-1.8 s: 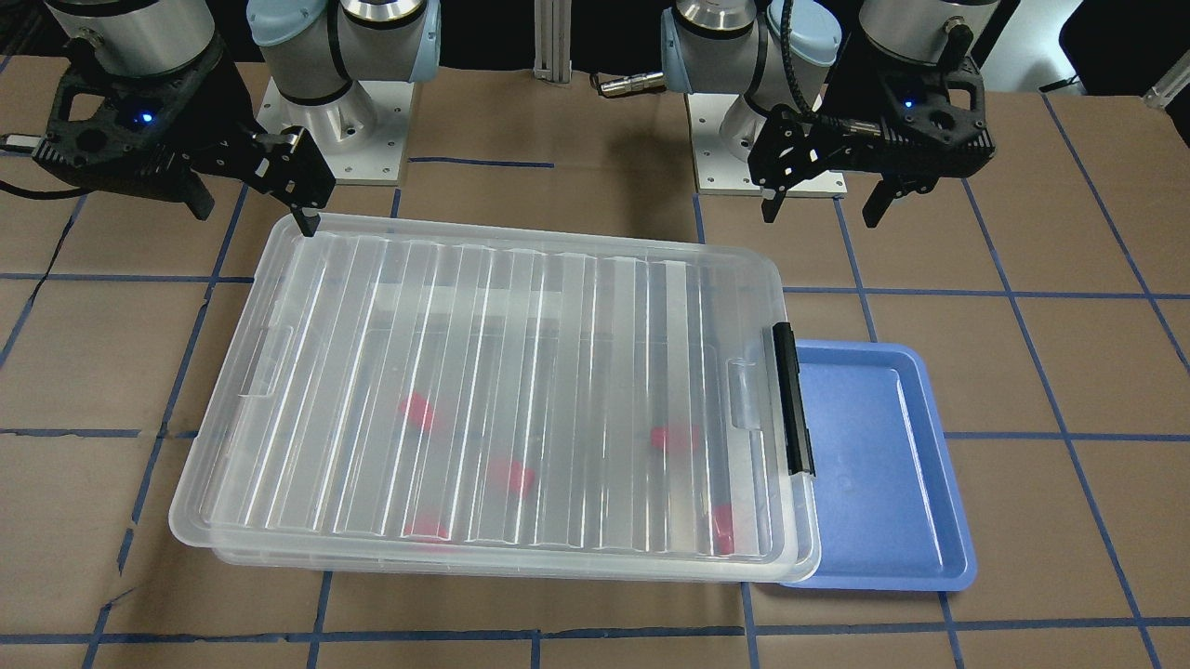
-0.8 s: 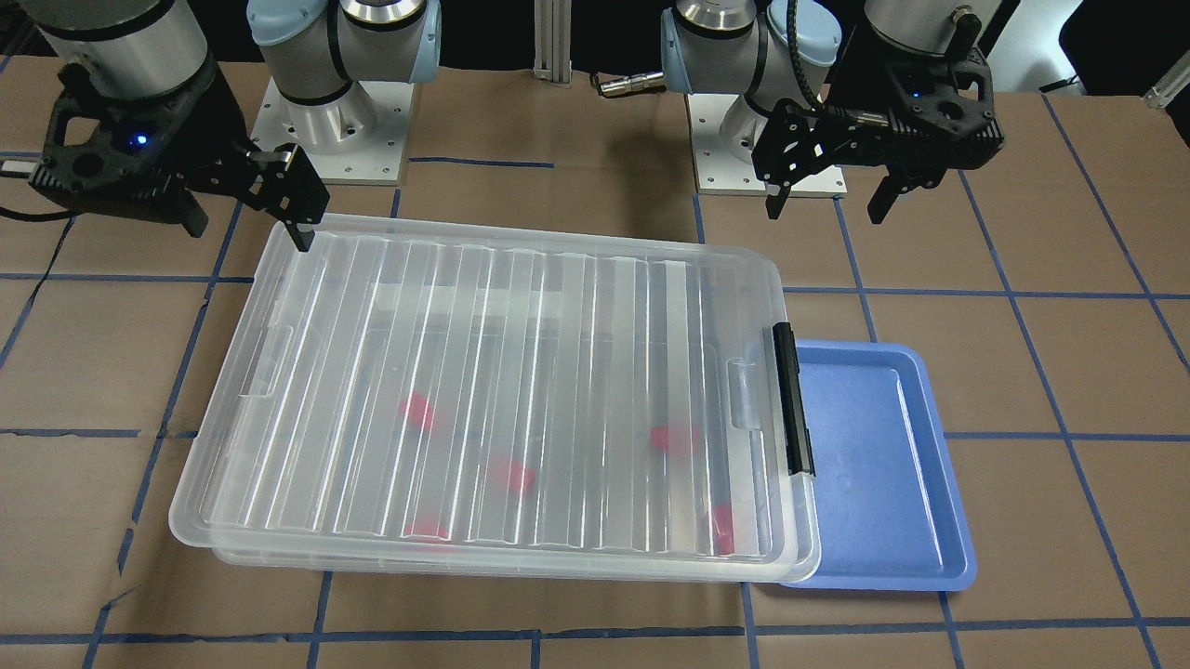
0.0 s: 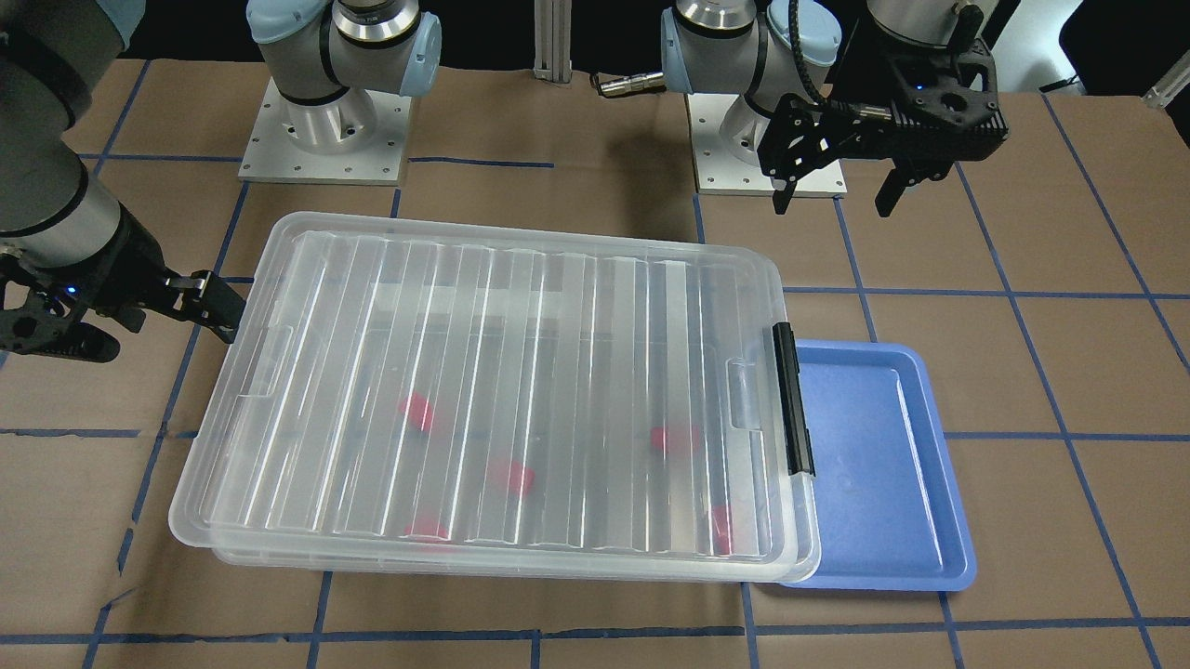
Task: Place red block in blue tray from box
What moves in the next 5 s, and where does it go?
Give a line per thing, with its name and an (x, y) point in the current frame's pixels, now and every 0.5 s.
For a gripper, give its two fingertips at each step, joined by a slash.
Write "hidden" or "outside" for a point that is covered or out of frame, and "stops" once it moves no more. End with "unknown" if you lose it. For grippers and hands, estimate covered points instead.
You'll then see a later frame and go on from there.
clear ribbed plastic lid: (504, 390) (504, 390) (493, 390) (483, 390) (443, 388) (409, 387) (374, 385) (338, 383) (312, 381) (286, 380) (277, 379)
robot's left gripper: (874, 210)/(781, 207) (877, 212)/(784, 210) (877, 212)/(784, 210) (877, 211)/(784, 209) (877, 211)/(784, 209) (877, 211)/(784, 209) (877, 211)/(784, 209) (877, 211)/(784, 209) (863, 229)/(771, 207) (857, 251)/(784, 198) (837, 271)/(796, 203)
robot's right gripper: (231, 333)/(145, 322) (253, 344)/(174, 334) (255, 344)/(175, 337) (236, 342)/(152, 338) (196, 340)/(112, 338) (162, 336)/(77, 335) (125, 330)/(37, 330) (91, 325)/(0, 326) (55, 319)/outside (26, 309)/outside (17, 304)/outside

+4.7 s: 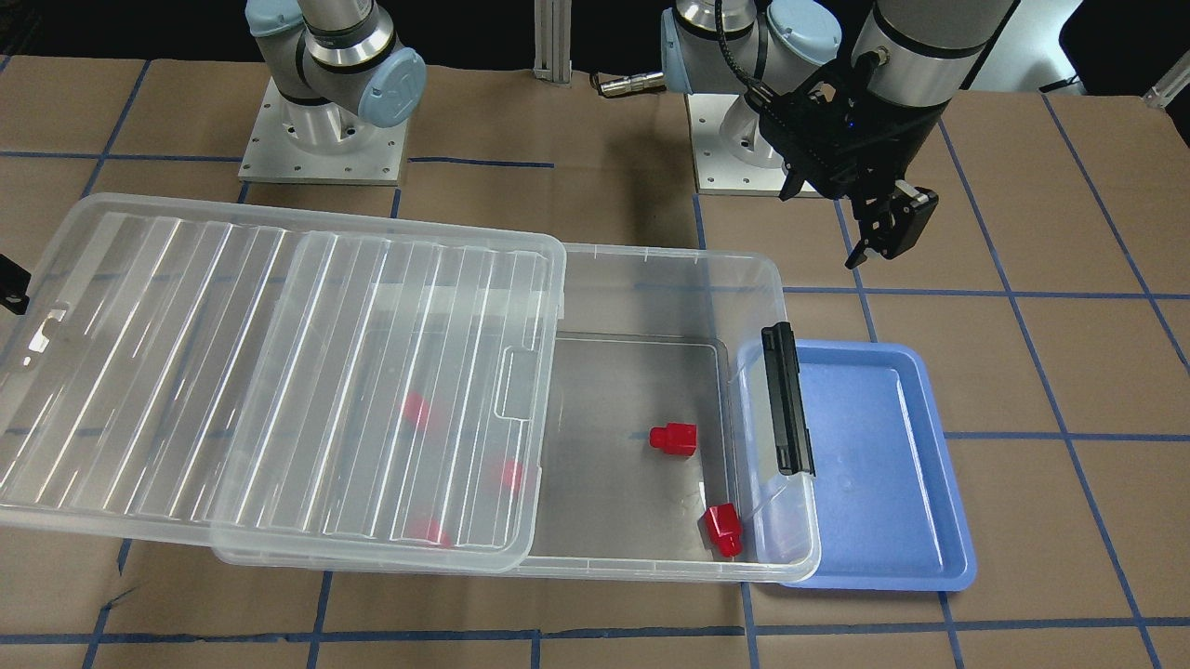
red block: (673, 439) (673, 439) (673, 439) (673, 439) (673, 439) (673, 439) (673, 439) (674, 438) (692, 427) (738, 397) (784, 367)
robot's left gripper: (851, 258)/(790, 198) (832, 277)/(796, 208) (791, 311)/(764, 239) (722, 380)/(706, 308) (692, 431)/(681, 362) (682, 457)/(672, 392) (681, 465)/(673, 402) (682, 458)/(677, 418) (692, 439)/(687, 414) (719, 380)/(713, 354) (780, 364)/(770, 337)
robot's right gripper: (21, 307)/outside (16, 303)/outside outside (62, 256)/outside (181, 229)/(79, 207) (309, 211)/(213, 192) (335, 207)/(239, 193) (332, 210)/(235, 199) (323, 214)/(225, 202) stops

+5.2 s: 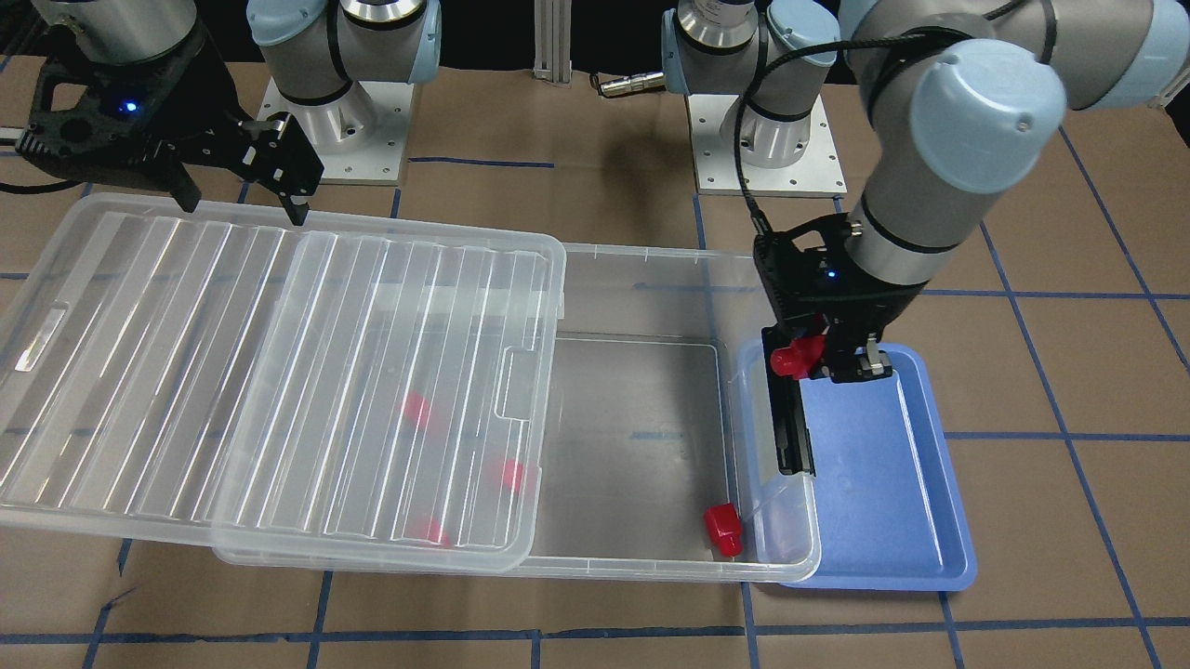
clear ribbed plastic lid: (277, 379) (277, 379) (277, 379) (277, 379) (277, 379) (278, 379) (280, 380) (283, 381) (305, 382) (324, 385) (345, 387)
red block: (800, 357) (845, 381) (890, 405) (891, 425) (870, 444) (856, 457) stops
robot's left gripper: (821, 370)/(810, 342) (927, 382)/(917, 354) (920, 423)/(911, 395) (879, 455)/(872, 430) (865, 468)/(857, 439) (884, 473)/(865, 408) (910, 400)/(887, 328) (915, 314)/(889, 238) (908, 279)/(858, 209) (899, 244)/(815, 203) (883, 218)/(792, 202)
robot's right gripper: (295, 219)/(196, 206) (123, 230)/(20, 218) outside outside outside outside (2, 275)/outside (29, 283)/outside (51, 293)/outside (66, 298)/outside (83, 302)/(13, 287)

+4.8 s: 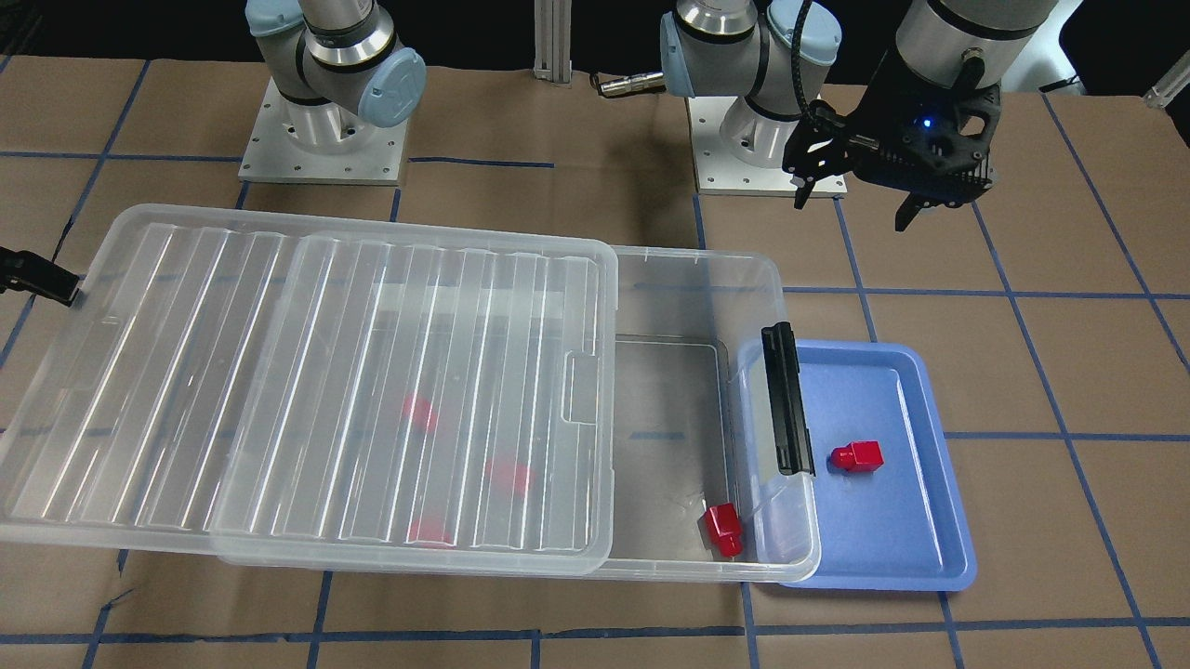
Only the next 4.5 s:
clear ribbed plastic lid: (337, 387) (363, 389) (392, 391) (423, 392) (454, 394) (477, 394) (500, 394) stops
robot's left gripper: (893, 224)/(803, 203) (871, 219)/(779, 212) (865, 226)/(774, 220) (866, 221)/(774, 214) (863, 223)/(770, 215) (862, 222)/(769, 214) (860, 226)/(768, 217) (857, 228)/(765, 219) stops
robot's right gripper: (77, 301)/(8, 284) (100, 305)/(28, 292) (130, 308)/(58, 299) (160, 312)/(87, 304) (187, 315)/(114, 310) (219, 313)/(146, 310) (244, 312)/(172, 312) (220, 311)/(142, 311) (235, 282)/(145, 277) (329, 248)/(234, 242)

